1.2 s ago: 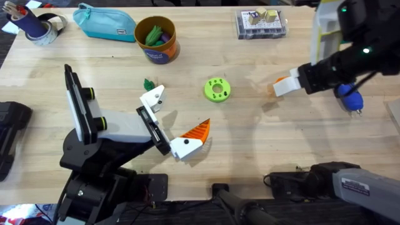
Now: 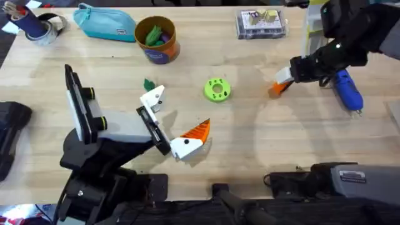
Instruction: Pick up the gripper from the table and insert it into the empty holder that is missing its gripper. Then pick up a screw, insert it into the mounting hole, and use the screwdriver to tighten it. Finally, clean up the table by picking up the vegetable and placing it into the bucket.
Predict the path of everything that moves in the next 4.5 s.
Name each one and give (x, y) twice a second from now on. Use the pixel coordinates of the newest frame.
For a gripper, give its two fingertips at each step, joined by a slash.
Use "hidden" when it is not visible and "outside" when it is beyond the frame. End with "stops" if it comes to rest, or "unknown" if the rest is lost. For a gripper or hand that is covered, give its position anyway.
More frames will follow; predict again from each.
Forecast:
orange gripper finger: (276, 91) (284, 81) (256, 50) (203, 81) (183, 92) (171, 97) (169, 97) (163, 96) (159, 92) (157, 92)
robot's left gripper: (189, 93)/(210, 120) (189, 93)/(210, 120) (189, 93)/(210, 120) (189, 93)/(210, 120) (189, 93)/(210, 120) (187, 92)/(209, 118) (186, 91)/(208, 116) (184, 90)/(207, 114) (180, 87)/(204, 109) (178, 86)/(203, 108)
robot's right gripper: (282, 82)/(294, 80) (292, 76)/(292, 76) (266, 49)/(266, 49) (210, 79)/(210, 79) (190, 99)/(190, 99) (183, 91)/(183, 91) (177, 92)/(177, 92) (169, 91)/(169, 91) (163, 88)/(163, 88) (160, 87)/(160, 87)

